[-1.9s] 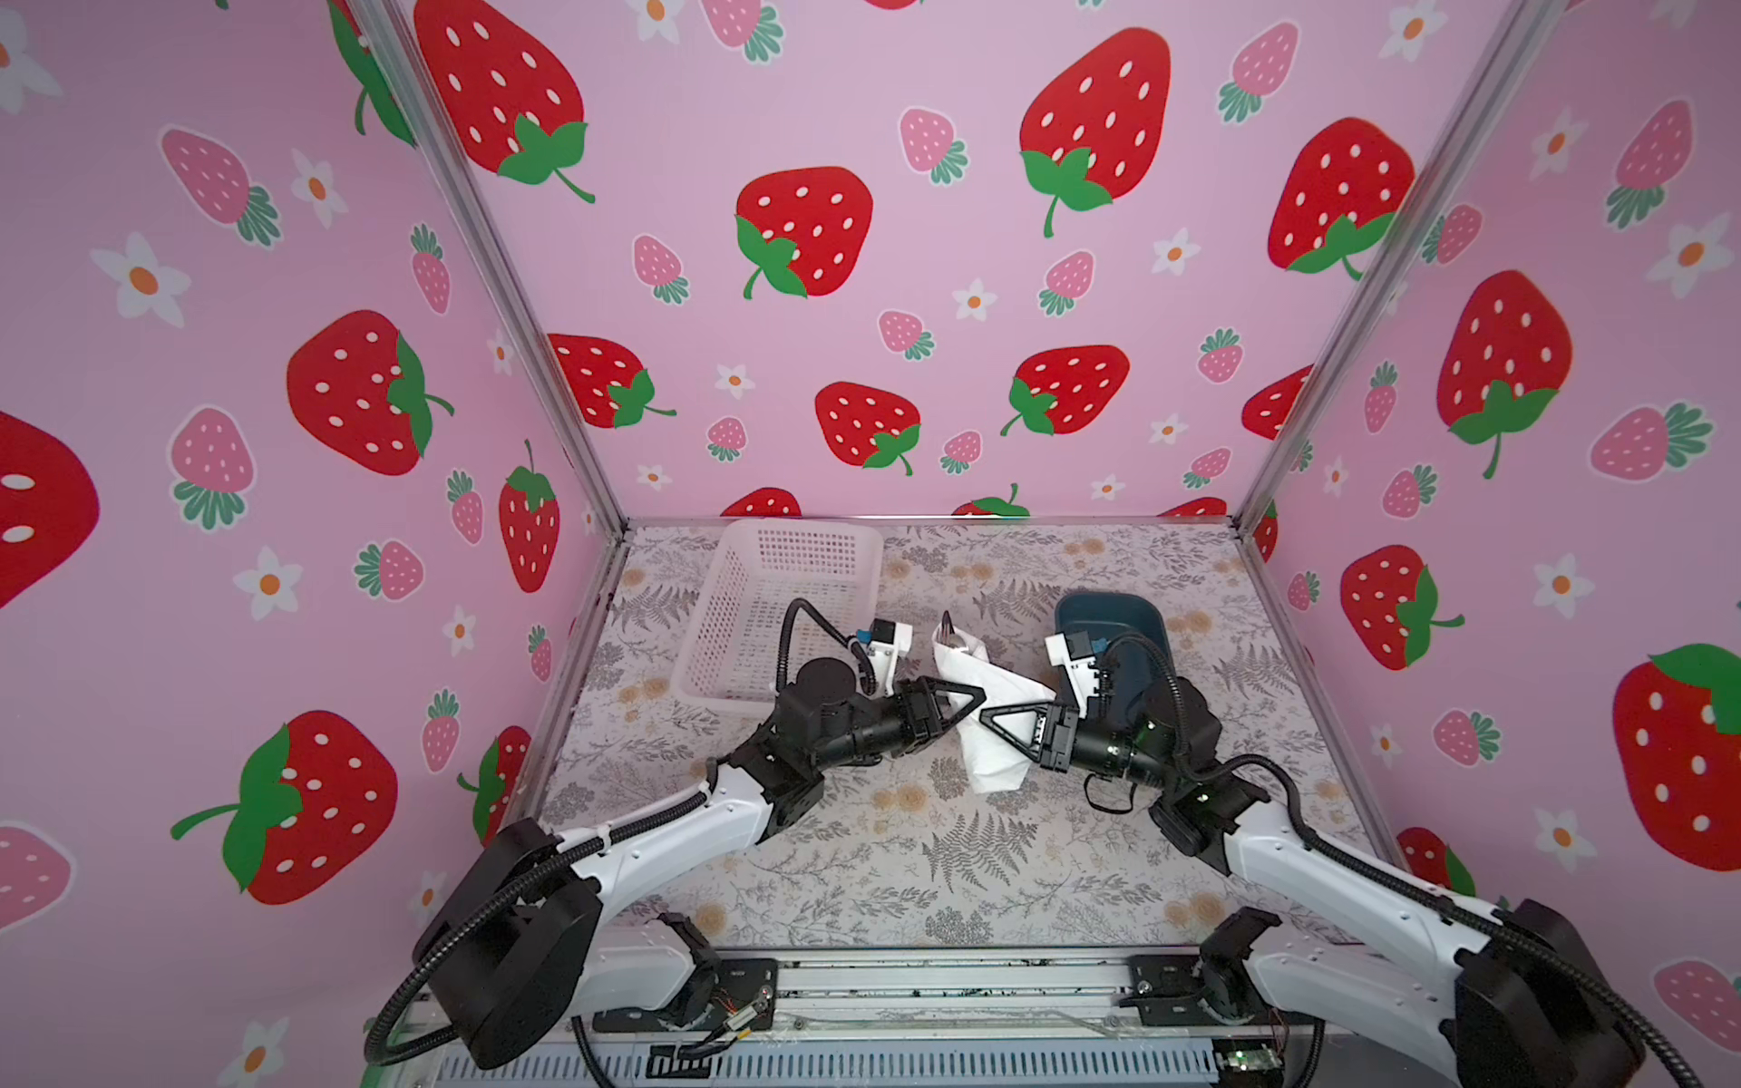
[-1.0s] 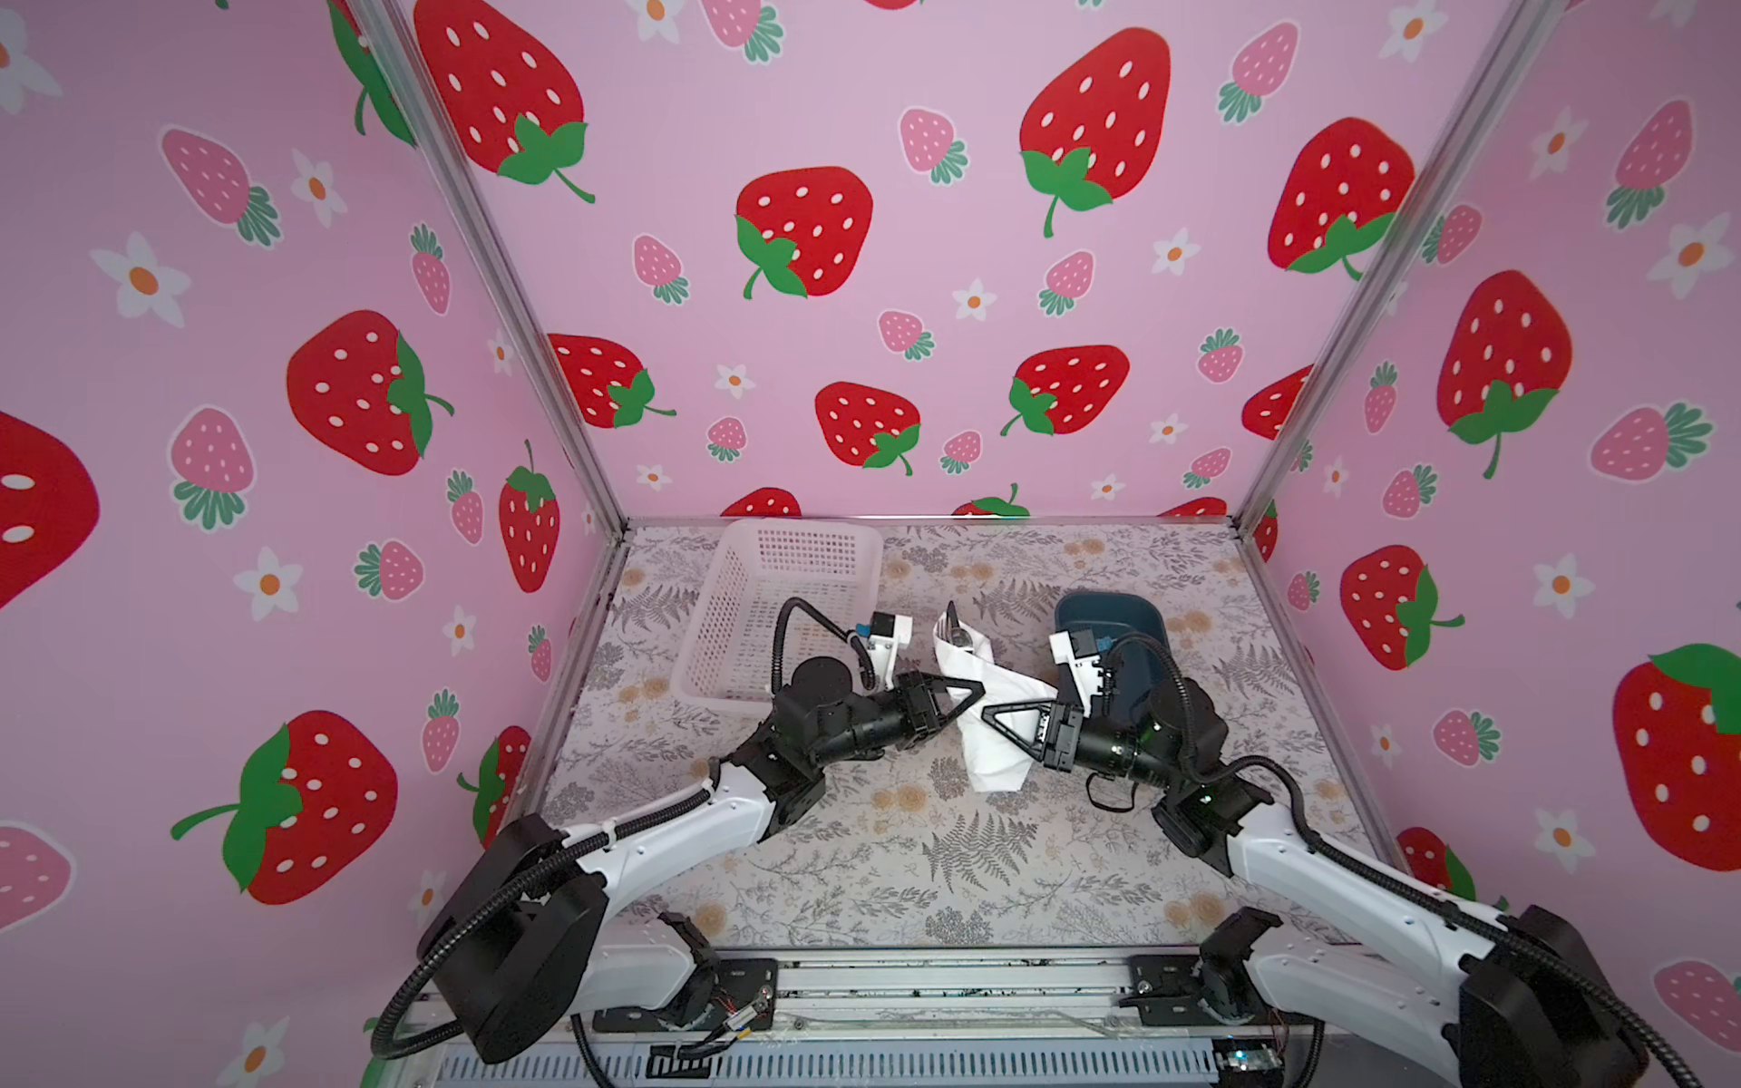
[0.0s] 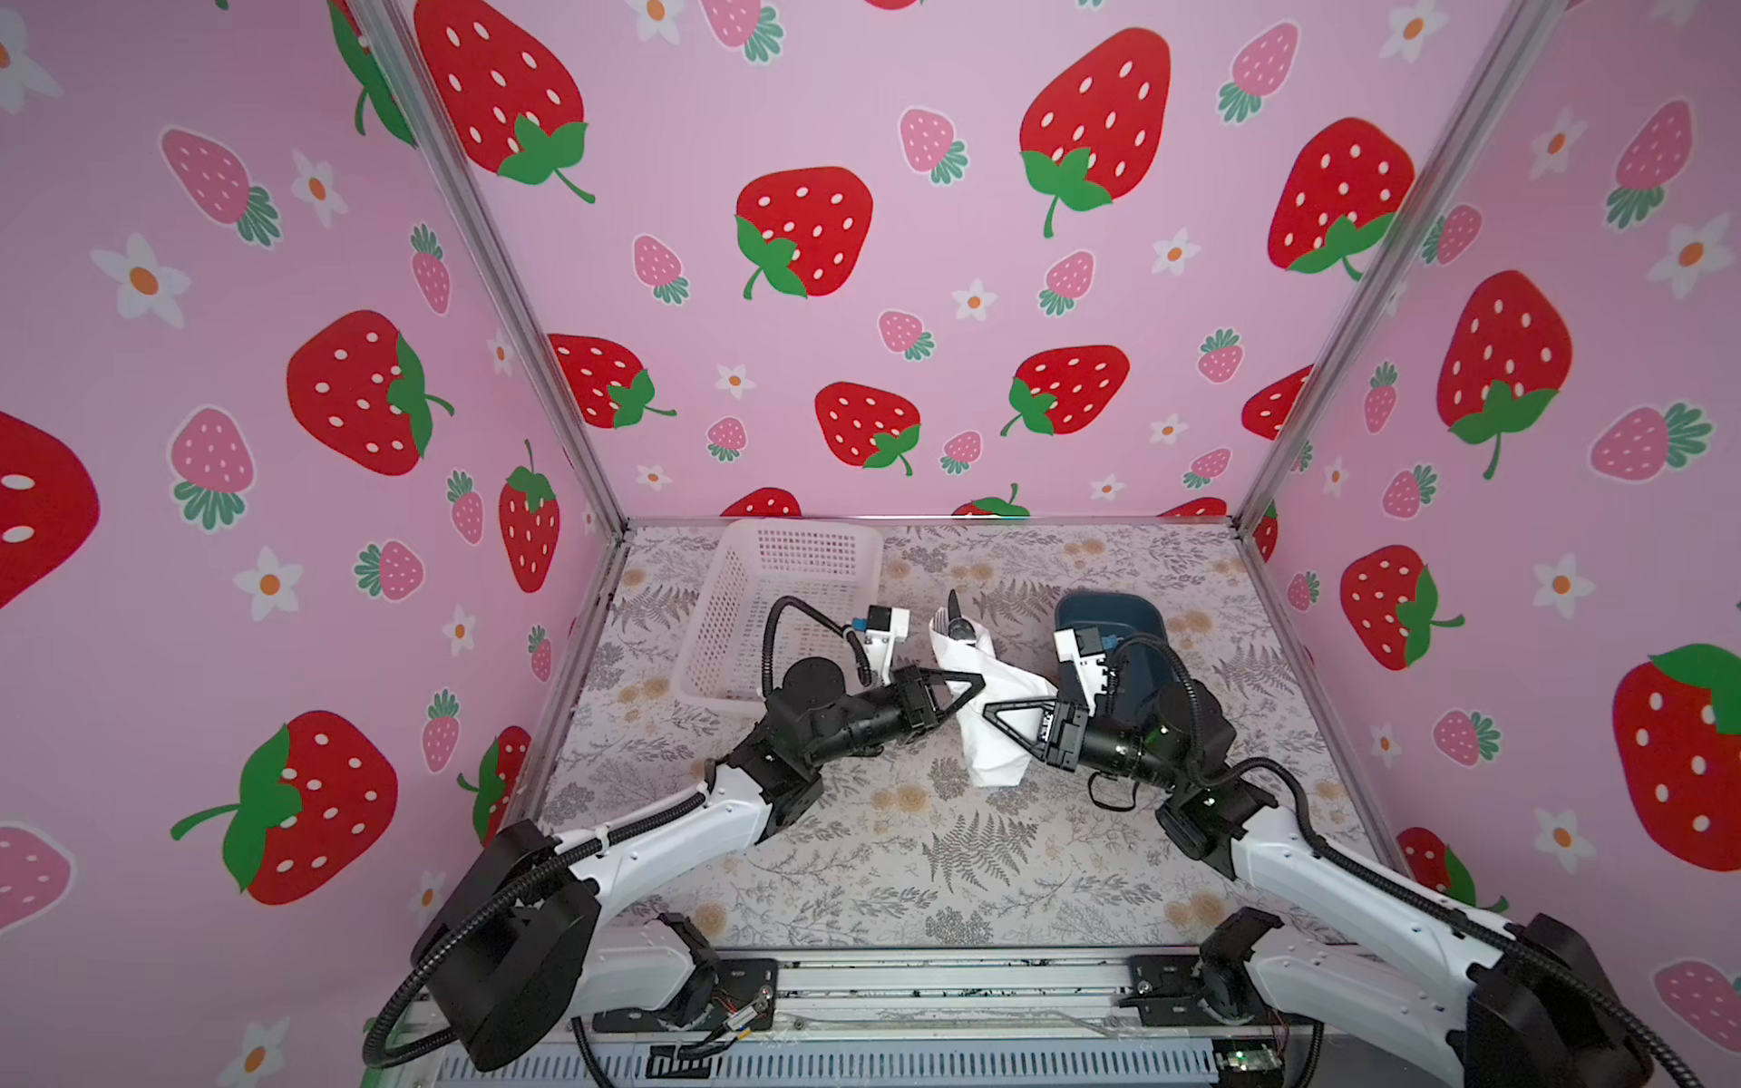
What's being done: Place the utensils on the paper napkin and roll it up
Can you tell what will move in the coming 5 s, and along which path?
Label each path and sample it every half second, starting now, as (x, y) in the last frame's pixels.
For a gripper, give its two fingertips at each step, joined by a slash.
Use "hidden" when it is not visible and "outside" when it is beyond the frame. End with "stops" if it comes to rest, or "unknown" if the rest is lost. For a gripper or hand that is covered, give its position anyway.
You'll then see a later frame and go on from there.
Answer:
robot's right gripper: (986, 713)/(987, 712) (1003, 703)/(1004, 702) (1043, 670)/(1049, 671) (1017, 673)/(1020, 668) (992, 681)/(1003, 678) (986, 689)/(998, 687) (975, 692)/(989, 690) (985, 667)/(999, 668) (969, 673)/(981, 676) (963, 702)/(971, 703) (956, 712)/(960, 711)

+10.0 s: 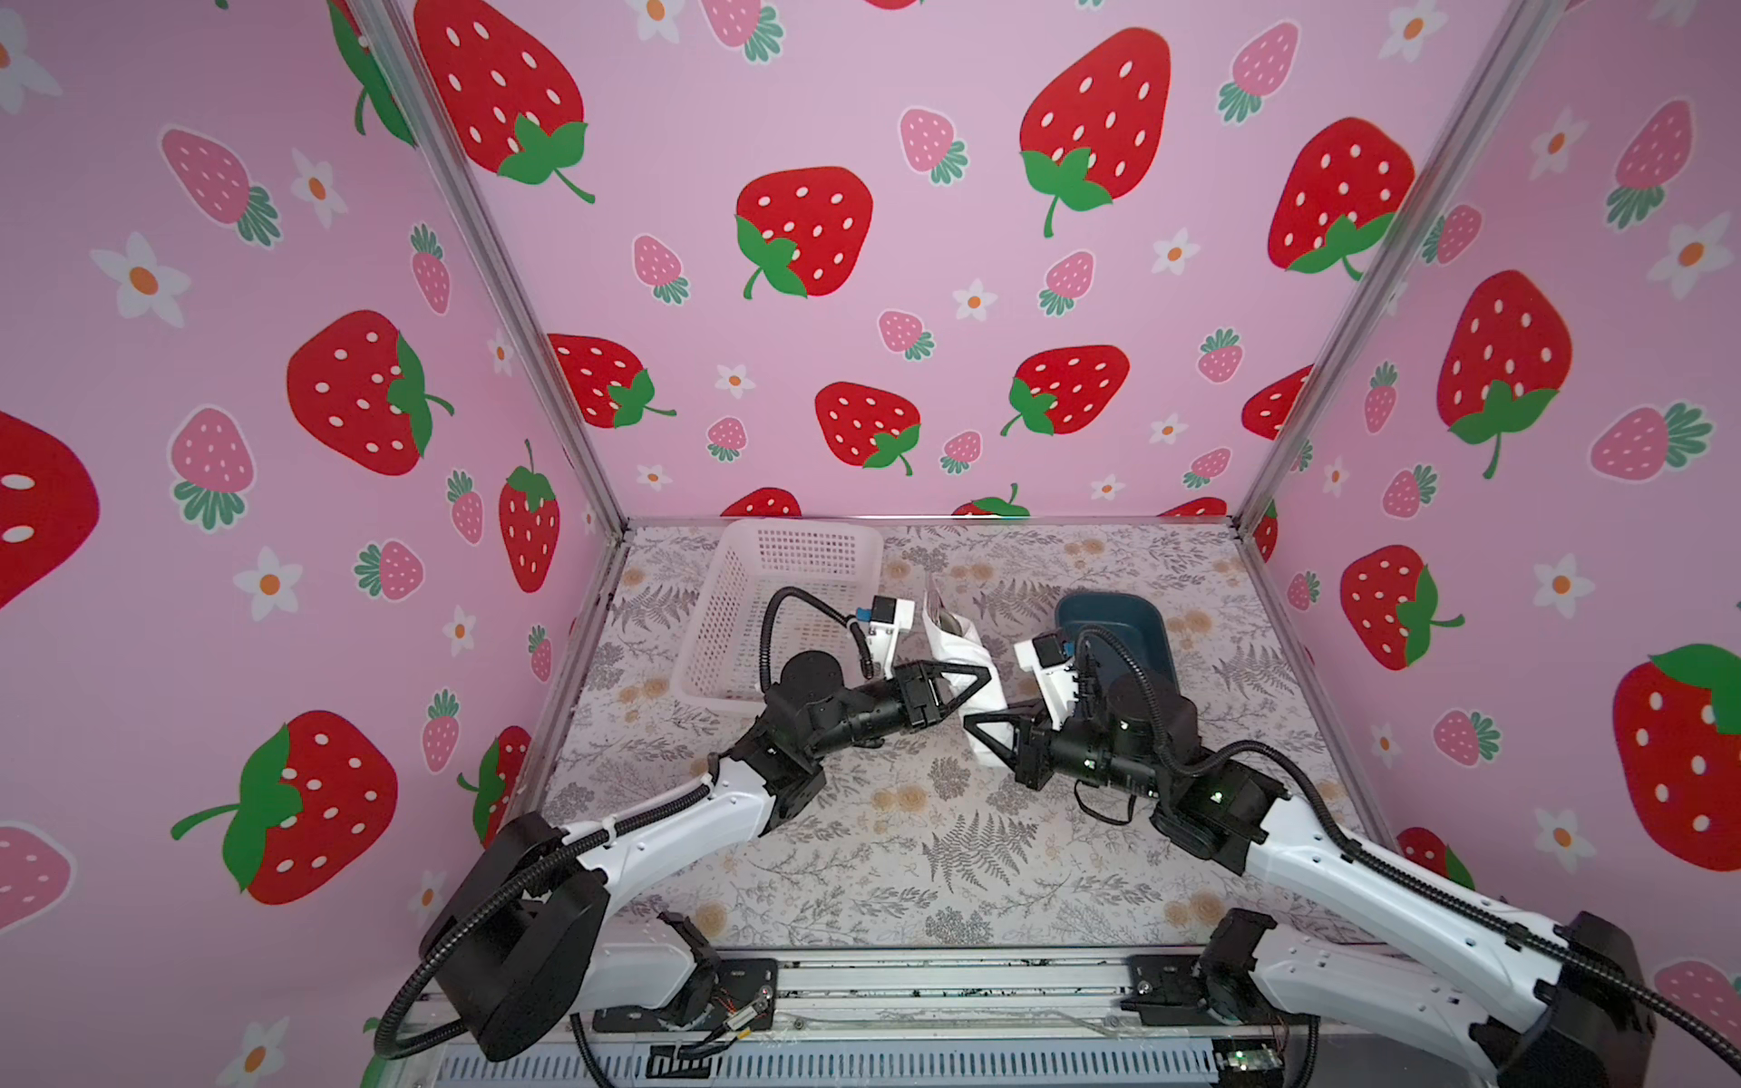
robot's right gripper: (964, 721)/(967, 719) (964, 720)/(967, 718) (962, 724)/(972, 714) (996, 704)/(1005, 698) (999, 729)/(1003, 728) (1007, 745)/(1011, 744) (998, 714)/(1000, 713) (1000, 741)/(1002, 740) (995, 710)/(1002, 702) (986, 764)/(991, 761) (1004, 725)/(1017, 712)

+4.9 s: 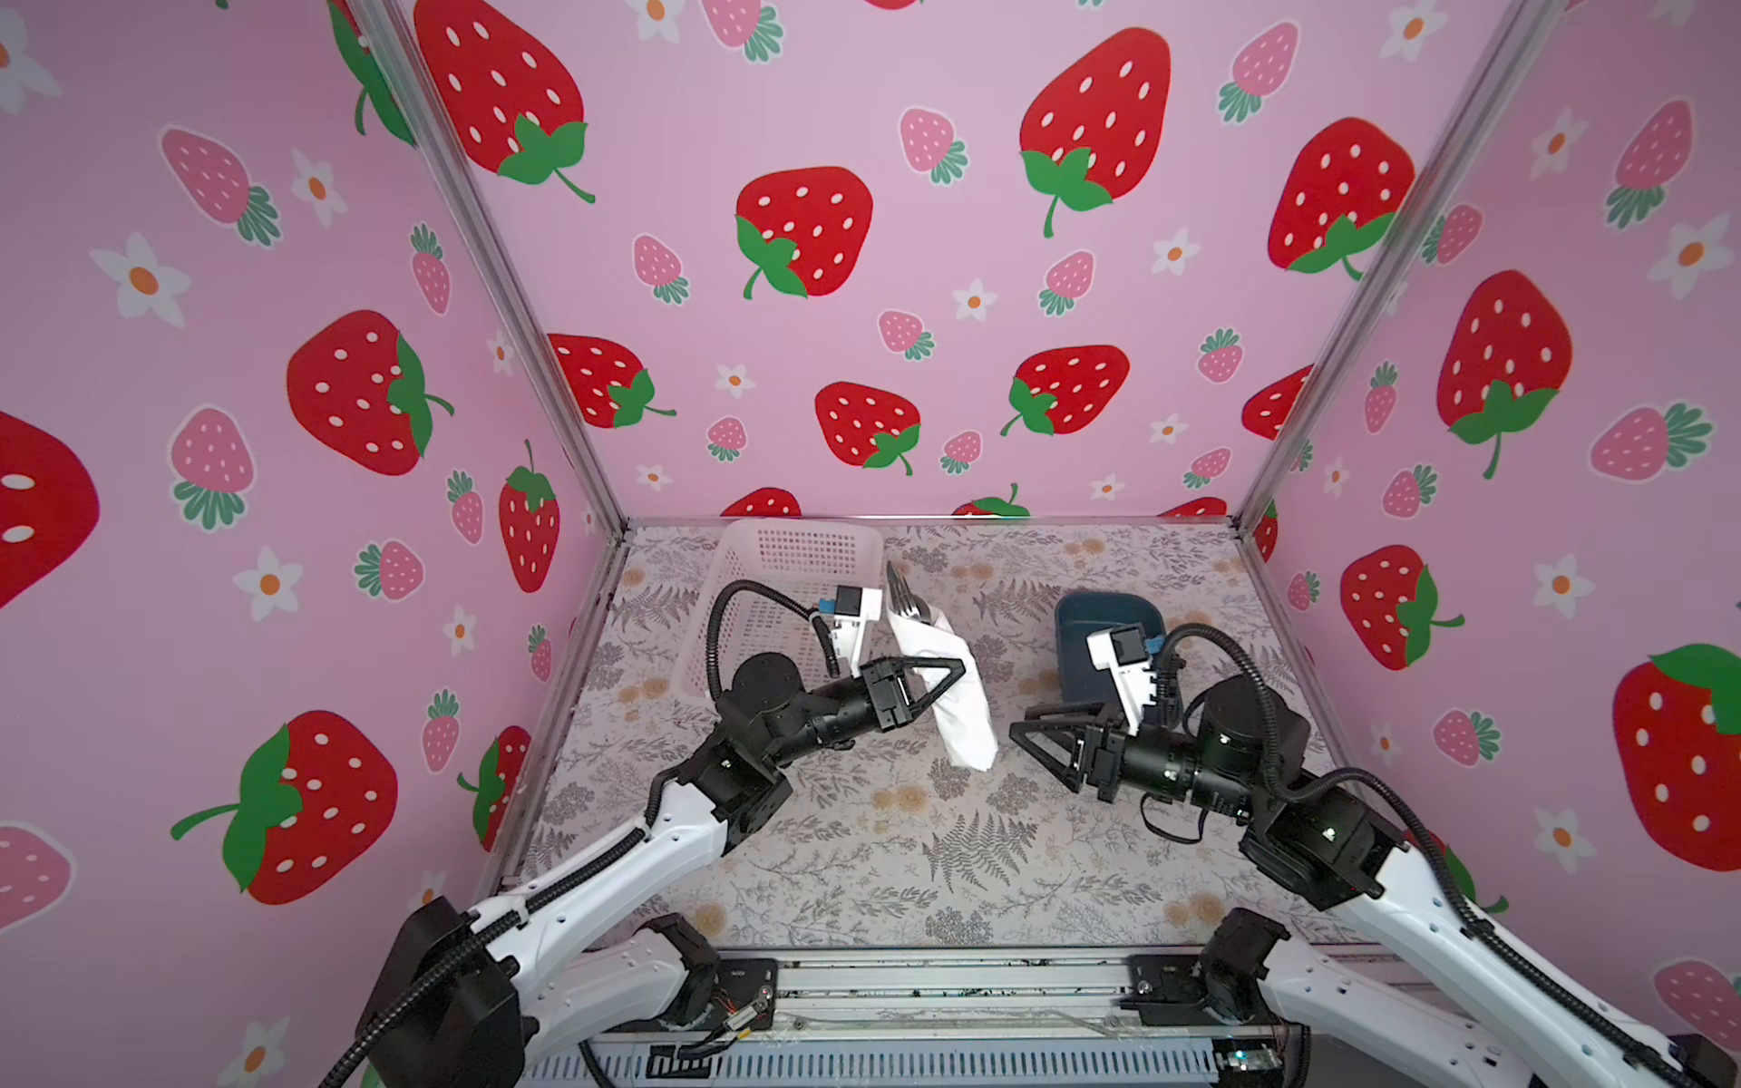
white napkin roll with utensils: (944, 675) (944, 675) (946, 681) (942, 680) (941, 684) (941, 684) (941, 681) (939, 678) (911, 666) (835, 607) (805, 601)
robot's left gripper: (960, 666)/(961, 666) (960, 668)/(961, 667) (961, 673)/(963, 673) (959, 674)/(967, 673) (949, 679)/(960, 675) (957, 675)/(963, 673) (957, 677)/(963, 675) (961, 674)/(964, 673) (936, 662)/(938, 661) (851, 595)/(853, 593) (821, 600)/(823, 597)
robot's right gripper: (1009, 733)/(1021, 722) (947, 716)/(958, 706) (942, 727)/(945, 720) (940, 722)/(941, 720) (935, 722)/(938, 720) (935, 720)/(938, 717) (936, 721)/(938, 718) (935, 718)/(938, 715) (955, 714)/(968, 700) (985, 695)/(1001, 687) (985, 702)/(1001, 695)

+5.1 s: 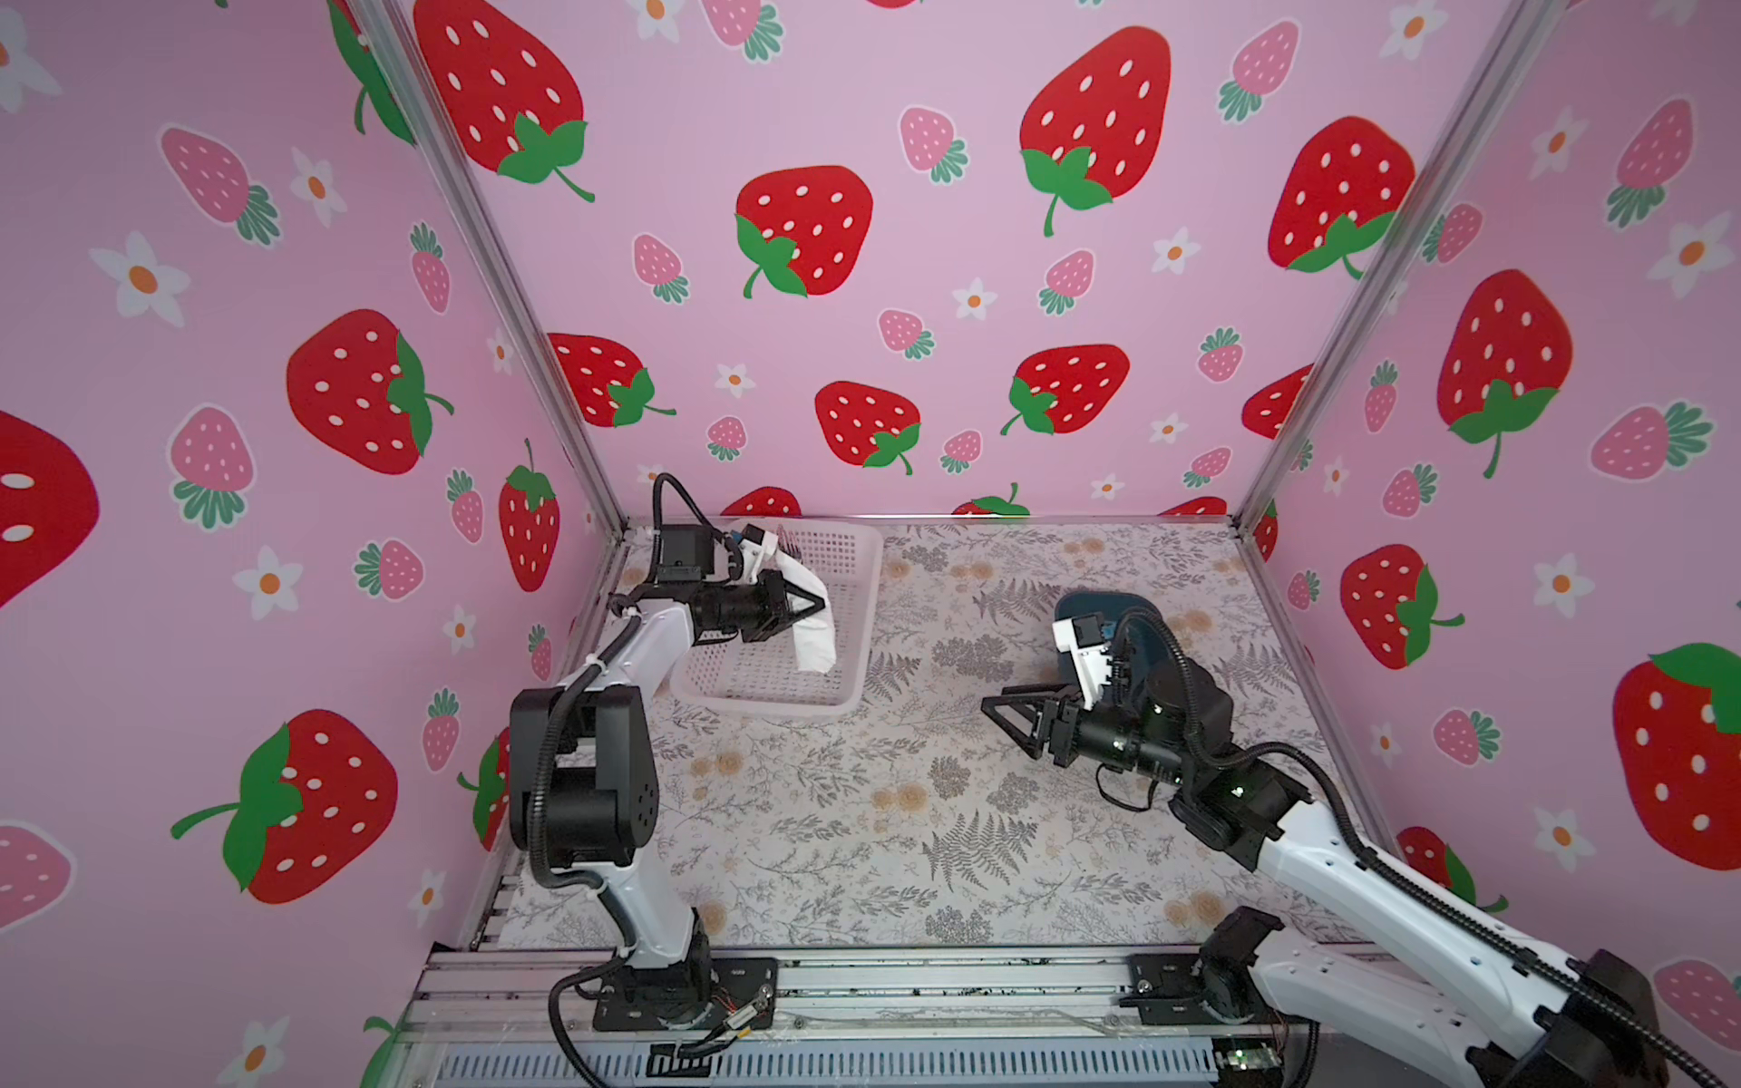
white napkin roll with utensils: (802, 601) (825, 631) (838, 642) (849, 649) (854, 649) (859, 648) (853, 649) (847, 653) (852, 656) stops
white perforated basket: (781, 615) (783, 619) (794, 627) (808, 635) stops
robot's left gripper: (821, 606)/(823, 604) (839, 643)/(842, 641) (881, 671)/(884, 669) (871, 651)/(874, 649) (873, 657)/(876, 654) (877, 658)/(883, 653) (851, 655)/(877, 641) (831, 655)/(854, 645) (844, 659)/(852, 655) (862, 656)/(871, 649) (837, 628)/(860, 615)
robot's right gripper: (985, 703)/(1001, 696) (998, 709)/(1012, 700) (1003, 718)/(1018, 710) (1000, 718)/(1015, 711) (995, 718)/(1012, 712) (994, 719)/(1011, 713) (994, 722)/(1012, 716) (995, 722)/(1012, 716) (994, 722)/(1011, 716) (994, 722)/(1011, 715) (1013, 703)/(1038, 700)

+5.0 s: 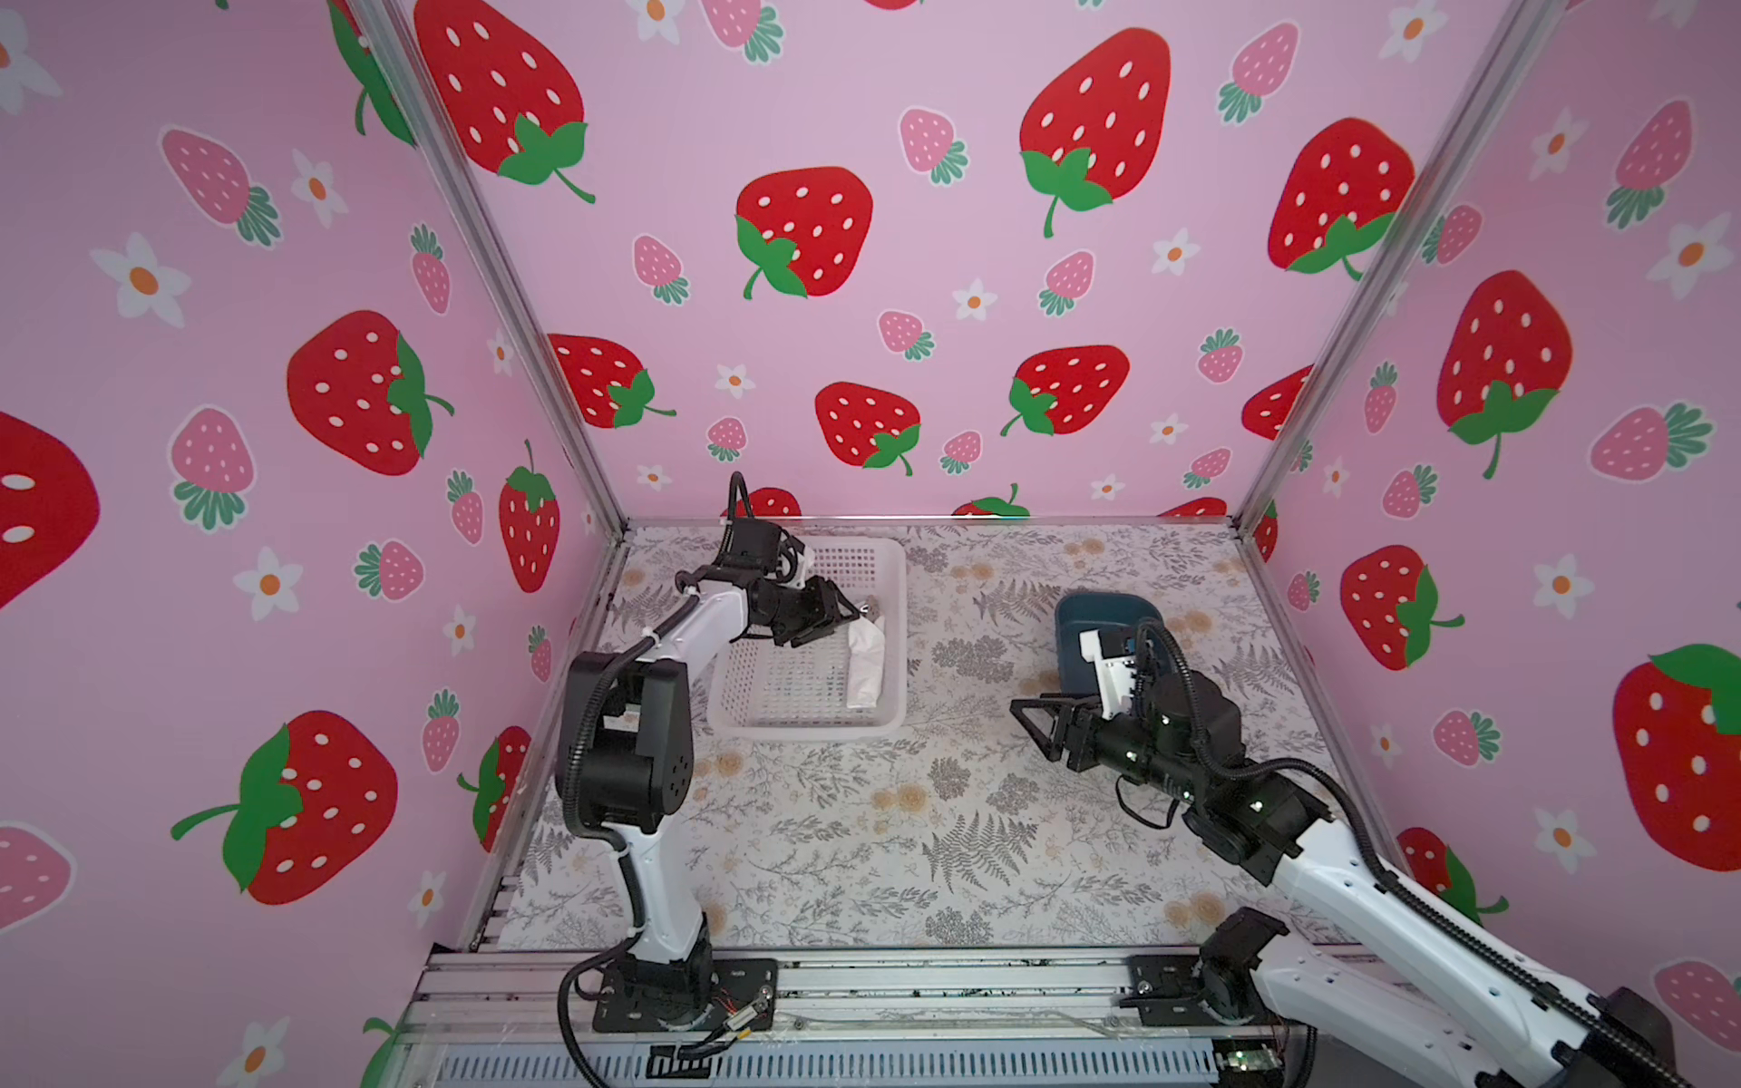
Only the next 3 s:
white napkin roll with utensils: (865, 656) (865, 656) (865, 656) (868, 651) (880, 639) (893, 628) (898, 623)
white perforated basket: (813, 636) (813, 636) (813, 636) (817, 633) (830, 622) (848, 610) (854, 607)
robot's left gripper: (837, 628)/(860, 615) (846, 634)/(853, 631) (762, 635)/(787, 625) (623, 716)/(681, 686) (666, 703)/(723, 688) (684, 693)/(740, 684) (672, 680)/(736, 667)
robot's right gripper: (1013, 703)/(1038, 700) (1071, 682)/(1101, 687) (1186, 651)/(1256, 682) (1208, 687)/(1281, 714) (1155, 672)/(1227, 677) (1150, 651)/(1219, 657) (1153, 654)/(1223, 663)

